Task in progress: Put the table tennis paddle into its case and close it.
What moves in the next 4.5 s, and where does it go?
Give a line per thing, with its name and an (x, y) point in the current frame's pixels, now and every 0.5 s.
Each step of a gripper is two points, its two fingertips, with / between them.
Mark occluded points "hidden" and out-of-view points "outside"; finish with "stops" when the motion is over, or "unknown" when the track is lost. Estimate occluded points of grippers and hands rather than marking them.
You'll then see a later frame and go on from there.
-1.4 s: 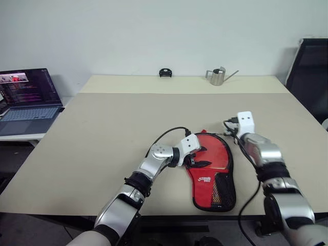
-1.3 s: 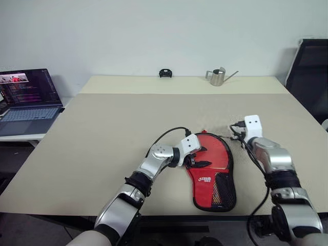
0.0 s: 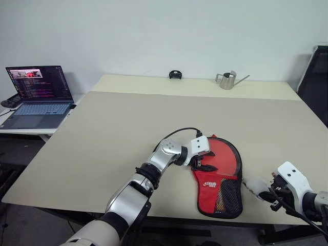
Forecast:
white zipper pull charm: (258, 188) (255, 203) (254, 219) (241, 226) (234, 229) (225, 244) (216, 240) hidden (236, 230) (232, 230)
left gripper: (218, 169)/(215, 155) (218, 170)/(215, 156) (218, 171)/(215, 157) (217, 172)/(214, 158) (216, 173)/(214, 158) (217, 173)/(215, 158) (217, 173)/(215, 158) (217, 173)/(215, 158) (214, 171)/(210, 157) (182, 154)/(178, 142)
right gripper: (256, 196)/(258, 193) (255, 212)/(257, 209) (254, 232)/(256, 229) (241, 239)/(243, 236) (235, 240)/(237, 237) (224, 245)/(226, 245) (215, 245)/(216, 245) (211, 245)/(213, 236) (223, 189)/(227, 173) (231, 156)/(237, 144)

